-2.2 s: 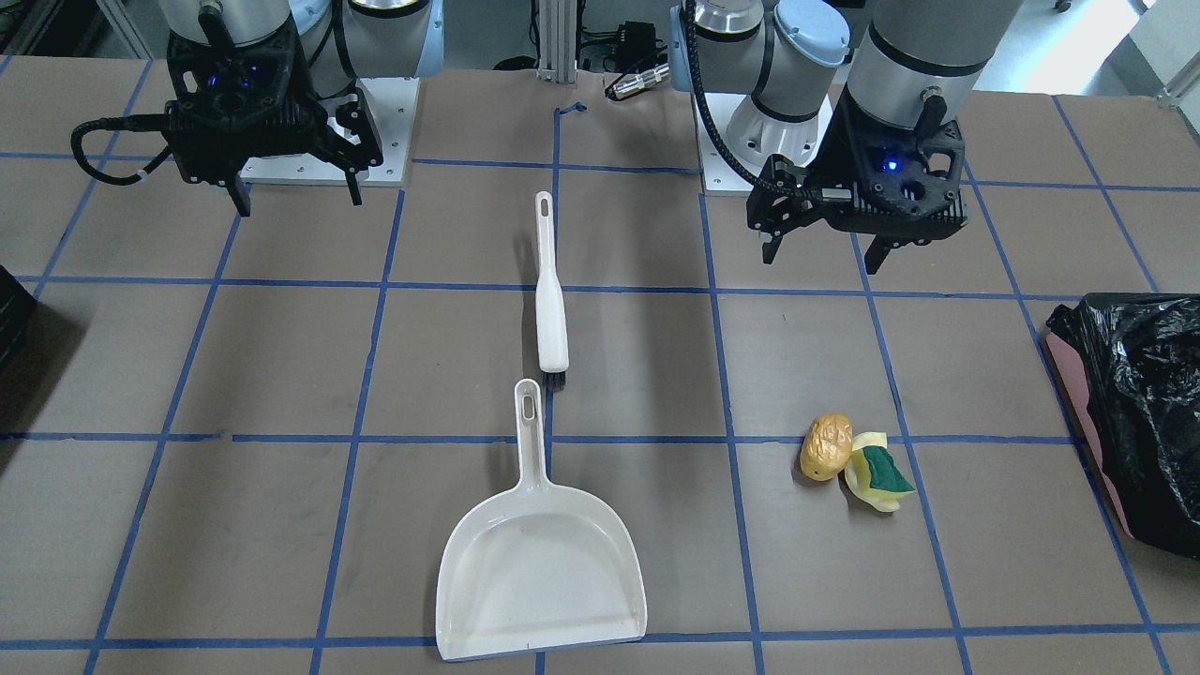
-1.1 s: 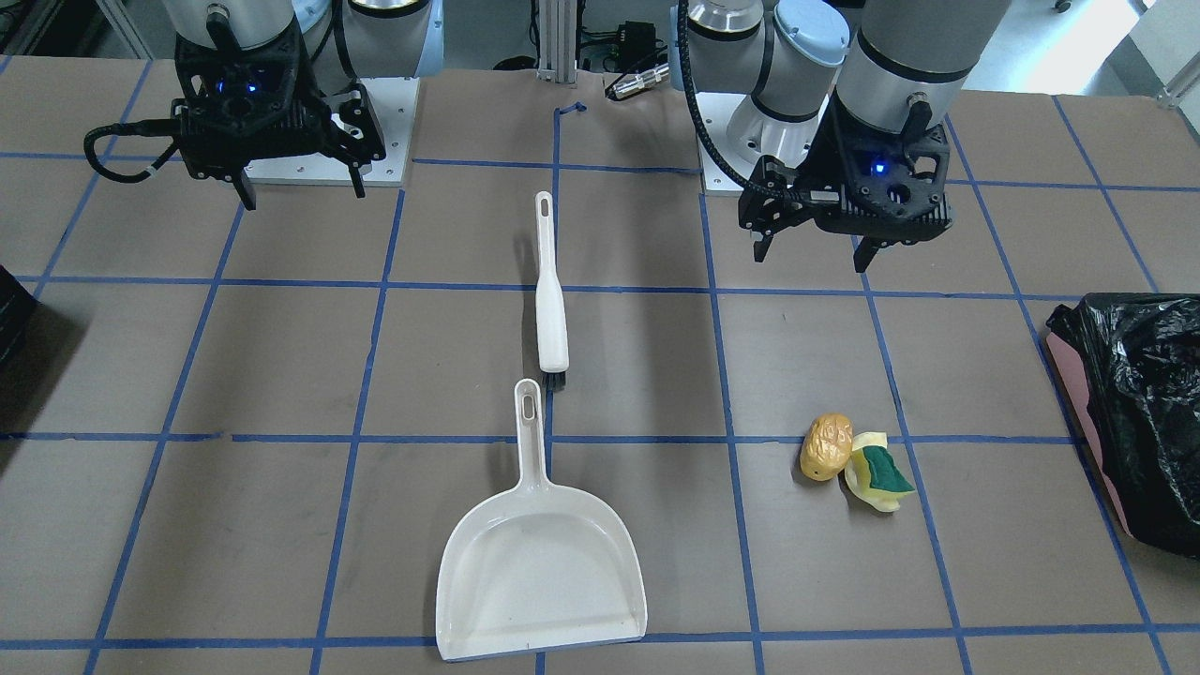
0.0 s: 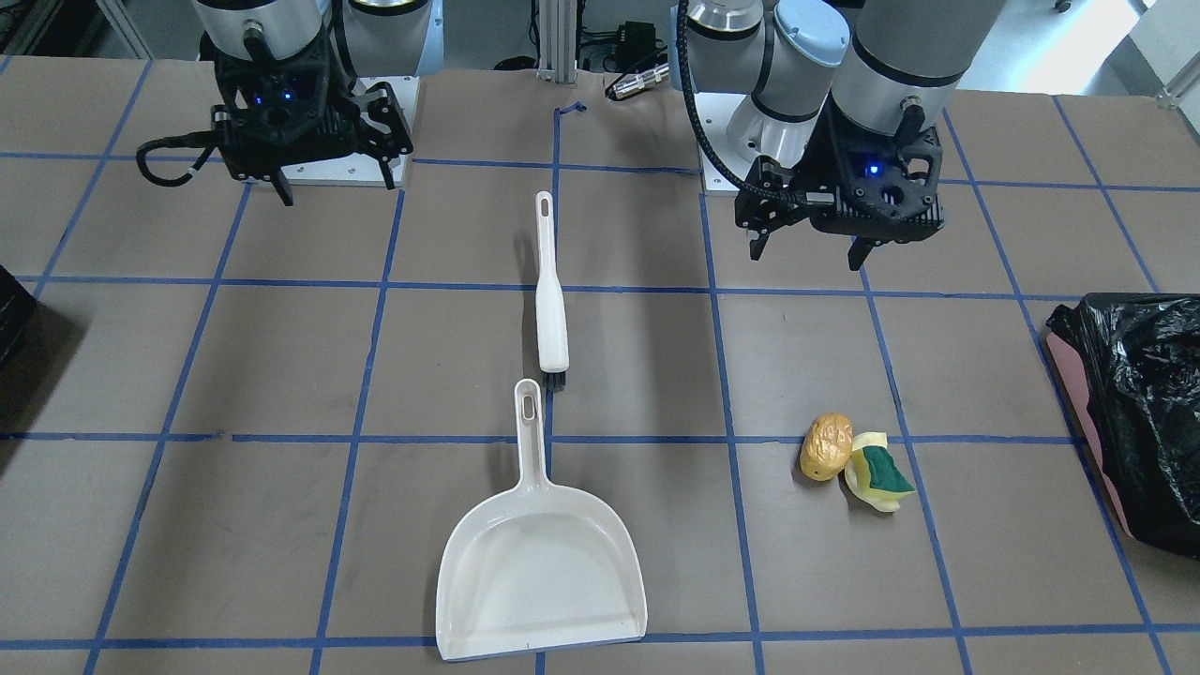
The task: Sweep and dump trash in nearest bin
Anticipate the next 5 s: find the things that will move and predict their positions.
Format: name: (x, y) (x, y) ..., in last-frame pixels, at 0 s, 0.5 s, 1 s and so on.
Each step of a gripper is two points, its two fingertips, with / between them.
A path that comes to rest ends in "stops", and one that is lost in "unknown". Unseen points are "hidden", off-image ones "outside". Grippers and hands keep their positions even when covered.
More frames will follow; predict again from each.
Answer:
white hand brush: (551, 300) (551, 300) (551, 300) (551, 300) (551, 300) (551, 300) (551, 300) (549, 302) (547, 304) (546, 312) (548, 330)
white dustpan: (540, 553) (540, 553) (540, 553) (540, 553) (540, 553) (540, 553) (540, 553) (535, 563) (529, 574) (579, 582) (742, 586)
robot's left gripper: (845, 266)/(756, 257) (880, 313)/(788, 305) (873, 394)/(777, 388) (722, 443)/(633, 433) (607, 444)/(527, 432) (561, 435)/(488, 426) (553, 426)/(486, 421) (540, 423)/(499, 421) (532, 418)/(506, 416) (611, 465)/(580, 459) (796, 483)/(762, 474)
robot's right gripper: (387, 187)/(294, 201) (472, 193)/(394, 209) (519, 206)/(452, 220) (556, 226)/(498, 236) (573, 235)/(524, 241) (568, 229)/(529, 232) (559, 230)/(537, 232) (554, 232)/(536, 234) (547, 237)/(530, 238) stops

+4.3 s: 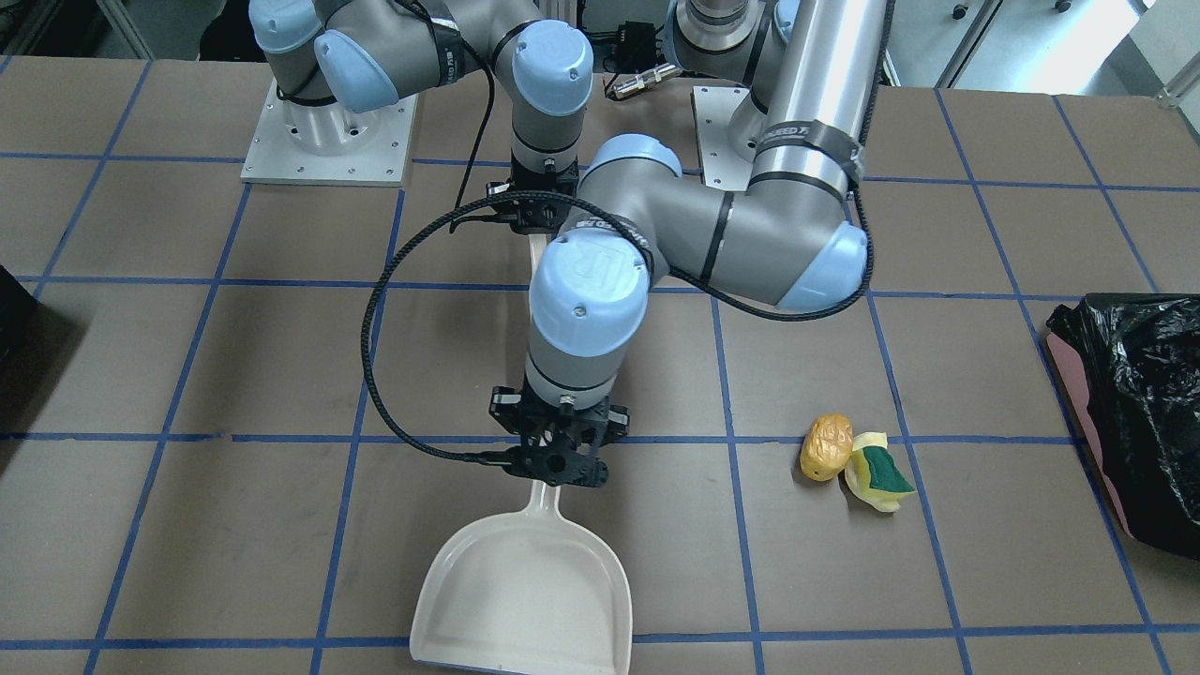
white hand brush: (546, 306) (547, 324) (549, 343) (573, 389) (605, 444) (636, 499) (700, 480) (748, 463) (783, 449) (819, 434) (865, 421)
white dustpan: (525, 581) (688, 585) (850, 588) (939, 559) (1005, 520) (1070, 481) (1035, 466) (1009, 457) (994, 453) (978, 449) (972, 449)
yellow-brown potato: (825, 446) (825, 446) (825, 446) (825, 446) (825, 446) (825, 446) (825, 446) (832, 444) (845, 440) (858, 436) (874, 423)
green and yellow sponge: (883, 471) (883, 471) (883, 471) (883, 471) (883, 471) (883, 471) (883, 471) (885, 472) (887, 474) (890, 476) (910, 464)
pale yellow curved fruit slice: (866, 474) (866, 474) (866, 474) (866, 474) (866, 474) (866, 474) (866, 474) (872, 474) (883, 472) (894, 471) (910, 471)
robot's left gripper: (565, 444)/(537, 439) (733, 484)/(700, 476) (922, 475)/(886, 461) (1106, 451)/(1073, 430) outside/(1194, 387) outside (1182, 438)/(1168, 413) (1141, 437)/(1131, 413) (1116, 440)/(1107, 415) (1112, 444)/(1103, 420) (1108, 447)/(1099, 422)
robot's right gripper: (544, 231)/(527, 231) (542, 232)/(524, 233) (548, 249)/(528, 248) (581, 309)/(561, 309) (595, 349)/(575, 348) (646, 384)/(625, 382) (723, 377)/(703, 375) (761, 360)/(742, 357) (797, 359)/(778, 358) (817, 344)/(799, 343) (859, 344)/(840, 344)

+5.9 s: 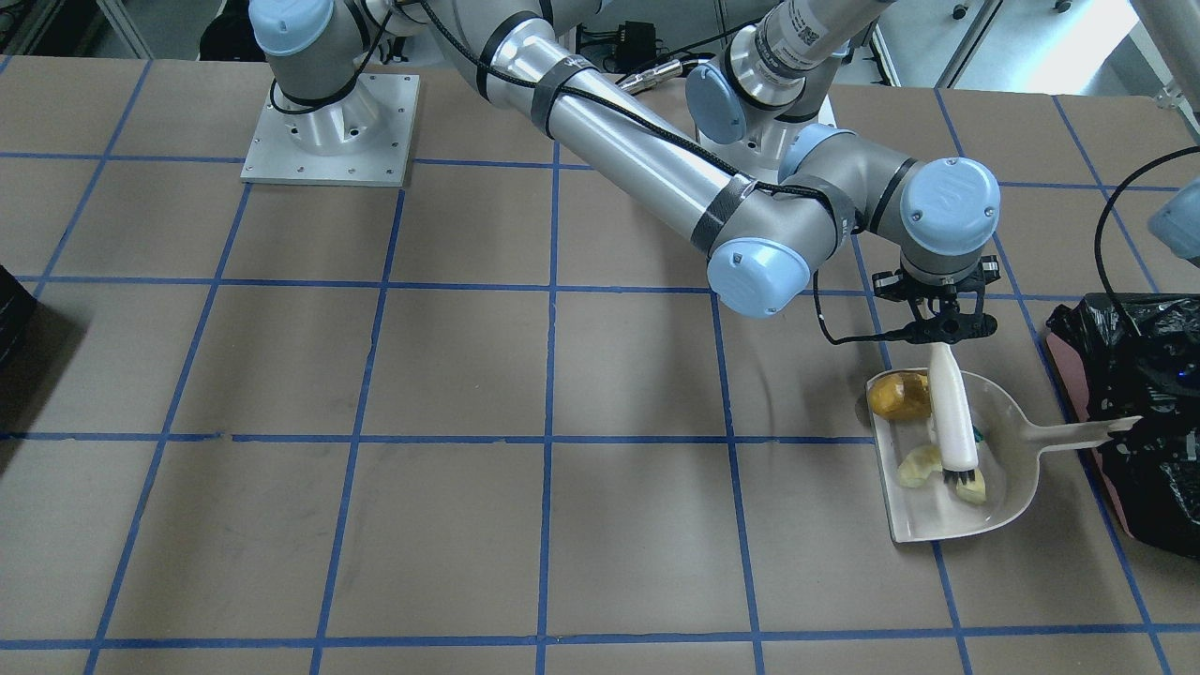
white hand brush: (951, 398) (895, 370) (823, 357) (718, 377) (648, 360) (580, 340) (544, 323) (551, 315) stops
white dustpan: (966, 452) (949, 454) (935, 457) (927, 461) (1026, 435) (1133, 407) (1196, 390) hidden hidden hidden hidden
yellow-brown potato: (904, 396) (889, 397) (874, 399) (858, 403) (974, 396) (1101, 389) (1176, 384) hidden hidden hidden hidden
green and yellow sponge: (952, 435) (920, 434) (894, 434) (882, 438) hidden hidden hidden hidden hidden hidden hidden
pale yellow curved fruit slice: (941, 472) (924, 474) (912, 476) (910, 480) hidden hidden hidden hidden hidden hidden hidden
robot's left gripper: (1101, 449)/(1092, 425) (1089, 451)/(1080, 427) (1055, 447)/(1045, 423) (1044, 436)/(1031, 411) (1150, 417)/(1128, 393) outside outside outside outside outside outside
robot's right gripper: (939, 297)/(918, 300) (916, 271)/(894, 273) (822, 255)/(801, 254) (723, 266)/(701, 264) (600, 259)/(579, 258) (557, 248)/(538, 246) stops

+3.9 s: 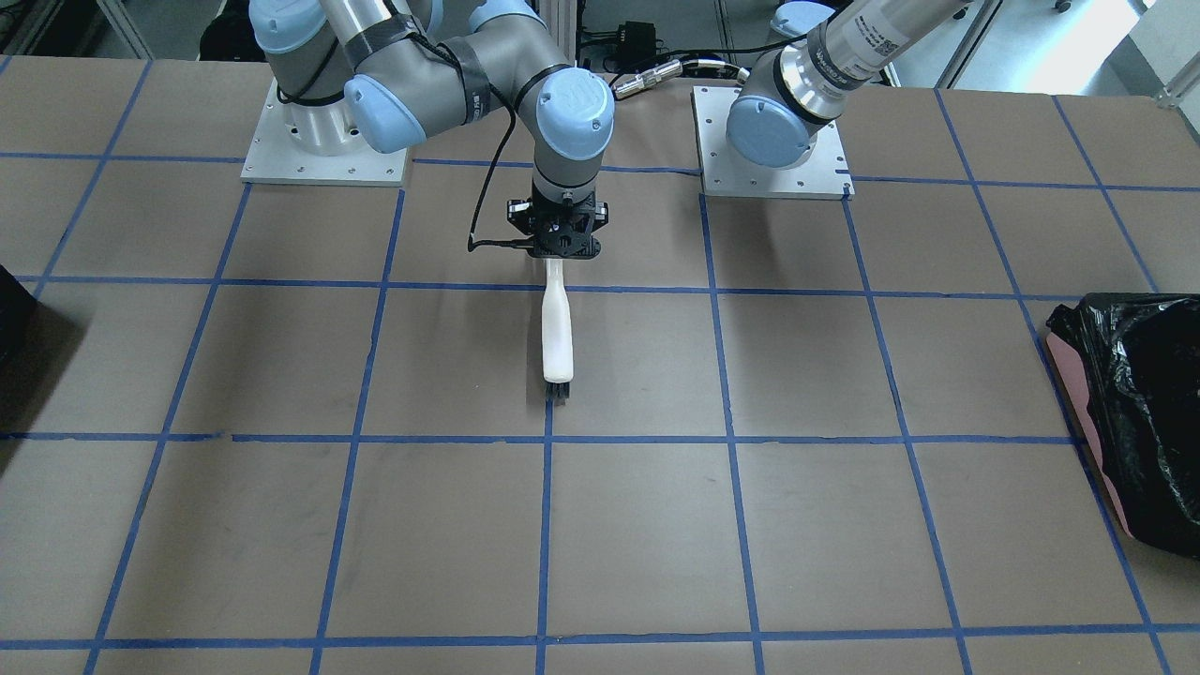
white dustpan: hidden hidden hidden (1189, 383) (1149, 466) (1030, 516) (915, 544) (804, 541) (693, 538) (604, 537) (562, 538)
robot's left gripper: outside outside outside outside outside (1137, 377)/(1097, 363) (971, 399)/(935, 389) (856, 405)/(822, 395) (752, 402)/(721, 393) (653, 395)/(623, 388) (602, 408)/(574, 403)
robot's right gripper: (561, 243)/(544, 242) (558, 247)/(541, 246) (559, 248)/(538, 247) (574, 248)/(524, 245) (582, 250)/(524, 247) (590, 253)/(529, 251) (583, 270)/(515, 270) (483, 304)/(399, 316) (284, 322)/(173, 323) (307, 292)/(203, 291) (395, 270)/(300, 280)

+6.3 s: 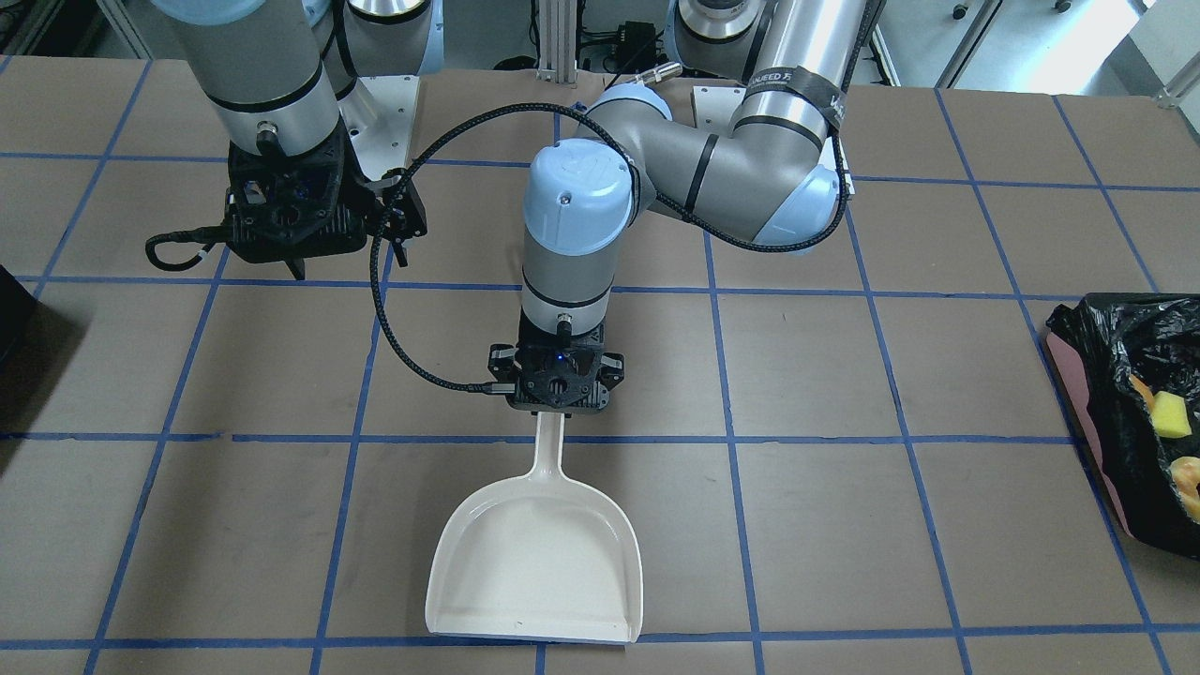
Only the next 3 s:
white dustpan: (538, 538) (522, 533) (515, 530) stops
robot's left gripper: (565, 411)/(537, 409) (553, 409)/(526, 407) (544, 403)/(517, 400) (571, 400)/(504, 392) (669, 402)/(586, 401) (830, 378)/(741, 381) (940, 297)/(844, 300)

